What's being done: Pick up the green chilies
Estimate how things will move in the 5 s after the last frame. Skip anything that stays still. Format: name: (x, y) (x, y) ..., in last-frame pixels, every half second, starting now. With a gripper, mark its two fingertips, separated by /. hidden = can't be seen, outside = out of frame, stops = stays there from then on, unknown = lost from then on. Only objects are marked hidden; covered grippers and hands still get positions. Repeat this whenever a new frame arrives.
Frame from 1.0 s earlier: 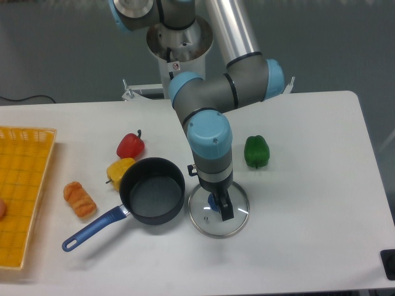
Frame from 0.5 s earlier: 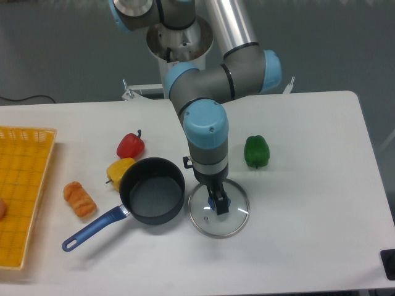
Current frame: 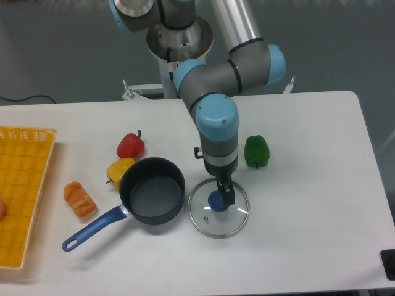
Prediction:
gripper: (230, 203)/(219, 173) (240, 190)/(239, 159) (260, 176)/(265, 145) (290, 155)/(275, 128) (286, 152)/(257, 136) (276, 143)/(246, 133) (273, 148)/(243, 139) (279, 151)/(249, 142) (271, 155)/(242, 145) (271, 156)/(242, 147) (268, 159)/(244, 151)

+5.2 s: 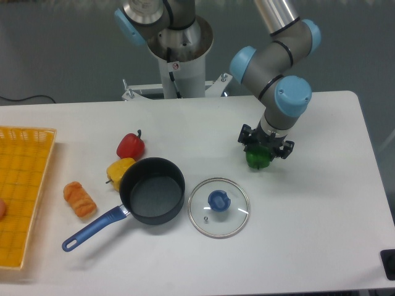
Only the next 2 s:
green bell pepper: (259, 154) (258, 155) (243, 164) (230, 172) (226, 174)
gripper: (266, 159)/(247, 153) (266, 159)/(249, 152) (252, 170)/(237, 159) (239, 179)/(225, 166) (240, 180)/(226, 167)

